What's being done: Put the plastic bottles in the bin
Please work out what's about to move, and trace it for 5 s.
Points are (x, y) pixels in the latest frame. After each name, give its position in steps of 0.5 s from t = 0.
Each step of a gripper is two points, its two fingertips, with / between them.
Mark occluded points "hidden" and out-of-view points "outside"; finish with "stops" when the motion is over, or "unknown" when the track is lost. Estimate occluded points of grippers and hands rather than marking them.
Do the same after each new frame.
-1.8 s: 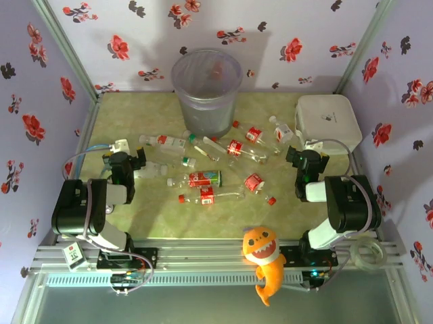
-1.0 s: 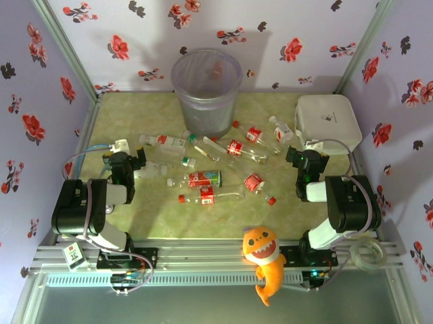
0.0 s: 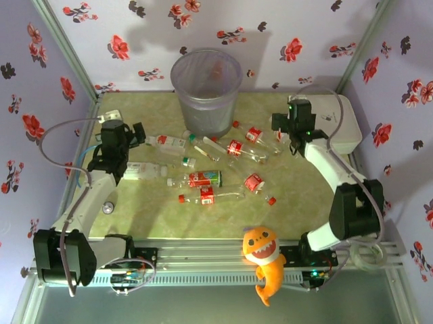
clear bottle with white cap and red-white label: (286, 137) (286, 137) (286, 137) (283, 137) (283, 113) (275, 67) (240, 61) (210, 61) (200, 82) (203, 92) (205, 103)
robot's left gripper: (109, 133)/(135, 126) (126, 141)/(152, 136) (132, 142)/(156, 137) (140, 130)/(162, 124) (159, 96)/(173, 87) (167, 93)/(179, 85) (172, 91)/(182, 84) (173, 90)/(183, 84) stops
robot's right gripper: (280, 118)/(304, 118) (279, 131)/(296, 129) (278, 137)/(293, 135) (277, 135)/(290, 134) (277, 113)/(290, 112) (268, 65)/(284, 64) (224, 31)/(237, 30) (207, 62)/(218, 62) (198, 75)/(211, 73) (200, 76)/(214, 72) (224, 66)/(241, 58)

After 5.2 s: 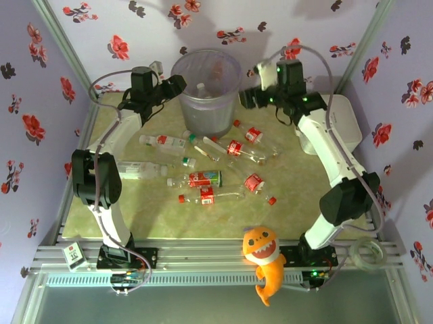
clear bottle with red cap and red label: (250, 180) (250, 180) (250, 180) (252, 179) (254, 172) (255, 130) (238, 57) (216, 49) (199, 65) (200, 80) (203, 103)
robot's right gripper: (241, 95)/(258, 87) (242, 166)/(257, 159) (244, 179)/(259, 173) (243, 182)/(257, 177) (246, 177)/(259, 171) (248, 138)/(260, 132) (229, 58)/(242, 54) (207, 53)/(217, 51) (190, 69)/(200, 67) (191, 81)/(200, 79) (191, 82)/(206, 79)

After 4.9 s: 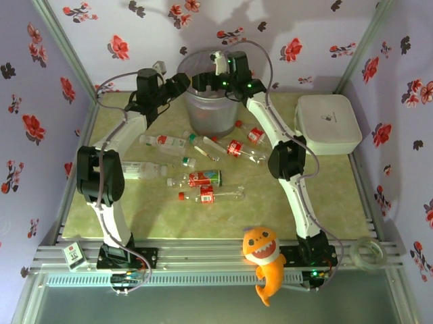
robot's right gripper: (191, 82)/(206, 79) (192, 83)/(207, 79) (205, 61)/(222, 53) (243, 119)/(262, 113) (247, 142)/(264, 132) (239, 153)/(250, 142) (241, 162)/(252, 154) (235, 155)/(249, 147) (228, 157)/(239, 151) (227, 162)/(238, 157) (233, 160)/(243, 155)

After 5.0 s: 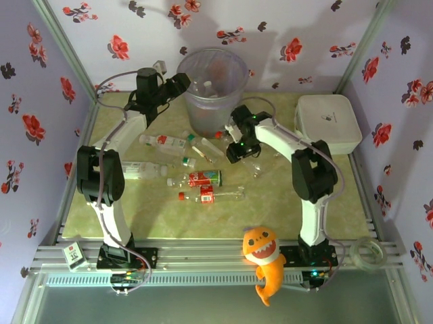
clear bottle with red cap and red label: (240, 155) (236, 140) (229, 72) (217, 59) (204, 74) (202, 79) (205, 88) (206, 93) stops
robot's right gripper: (233, 160)/(243, 155) (230, 148)/(238, 141) (220, 78)/(229, 73) (209, 61)/(217, 61) (195, 80)/(203, 80) (192, 82)/(204, 81) (192, 83)/(204, 82) (202, 73)/(215, 73) (238, 77)/(255, 73) (261, 120)/(278, 116) (256, 137)/(270, 133)

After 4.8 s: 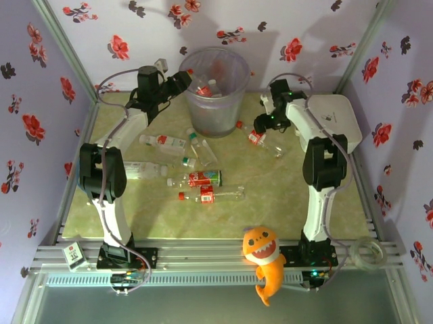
clear bottle with red cap and red label: (261, 140) (263, 149) (264, 157) (261, 160) (262, 161) (262, 161) (271, 146) (250, 86) (224, 57) (212, 67) (208, 83)
robot's right gripper: (259, 130)/(275, 127) (252, 142)/(266, 139) (256, 150)/(274, 148) (251, 149)/(269, 144) (247, 155)/(263, 151) (249, 153)/(262, 150) (257, 136)/(270, 133) (238, 73)/(251, 69) (214, 39)/(226, 37) (201, 57)/(211, 56) (197, 83)/(207, 80)

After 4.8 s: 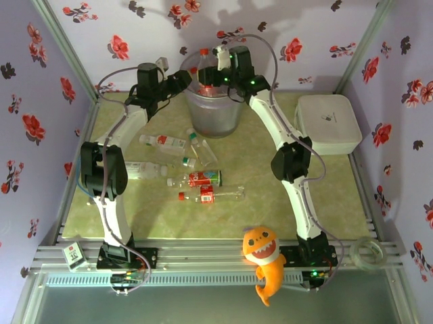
clear bottle with red cap and red label: (207, 81) (210, 86) (213, 91) (216, 94) stops
robot's right gripper: (198, 75)/(207, 73) (193, 92)/(207, 87) (195, 91)/(212, 84) (202, 75)/(212, 71) (199, 91)/(206, 88) (196, 84)/(207, 81) (217, 83)/(231, 75) (206, 169)/(212, 153) (197, 203)/(195, 185) (197, 207)/(195, 188) (205, 210)/(203, 191)

